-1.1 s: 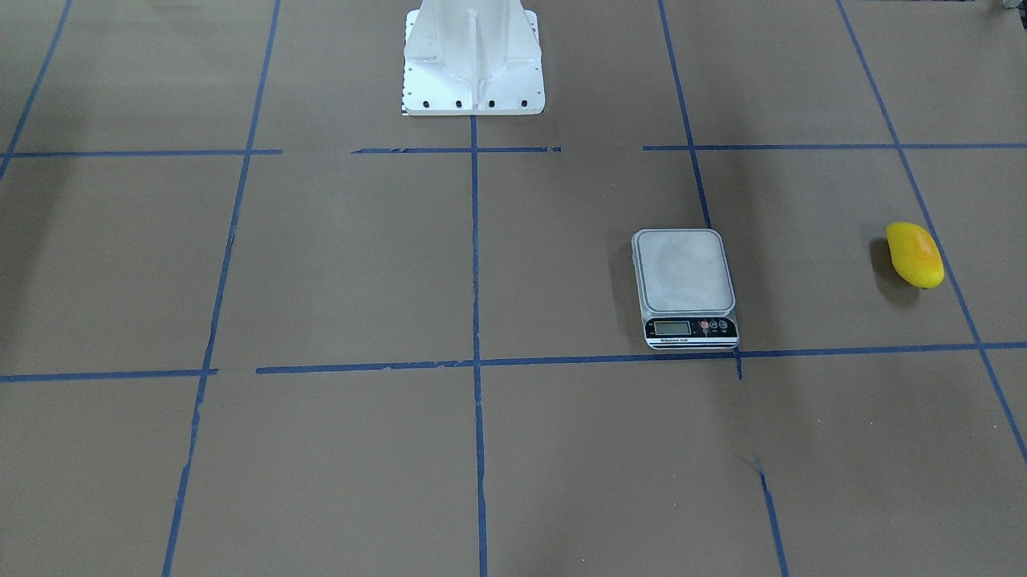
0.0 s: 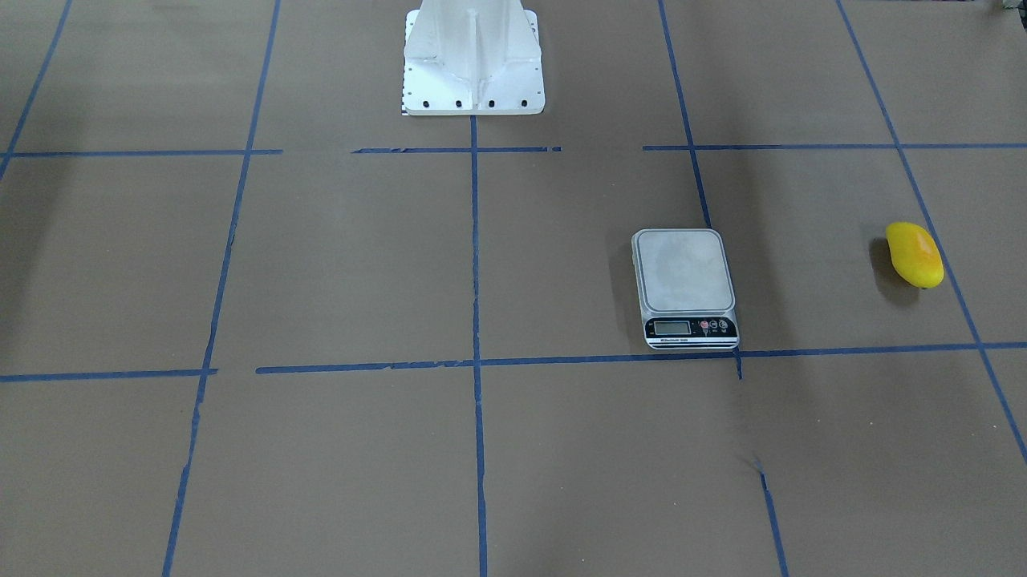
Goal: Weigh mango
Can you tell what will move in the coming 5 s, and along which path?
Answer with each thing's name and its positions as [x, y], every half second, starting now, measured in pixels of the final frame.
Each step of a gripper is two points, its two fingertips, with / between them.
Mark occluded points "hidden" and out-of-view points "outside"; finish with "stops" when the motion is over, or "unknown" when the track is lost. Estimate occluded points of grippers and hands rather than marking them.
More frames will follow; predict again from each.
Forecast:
yellow mango: [915, 255] [915, 255] [915, 255] [912, 256] [909, 258] [855, 258] [781, 259] [707, 260] [696, 263] stops
black robot gripper: outside outside [910, 248]/[960, 250] [903, 251]/[949, 252] [893, 254]/[933, 254] [838, 256]/[877, 255] [764, 258]/[803, 256] [691, 259]/[729, 256] [732, 258]/[777, 255] [791, 256]/[844, 253] outside

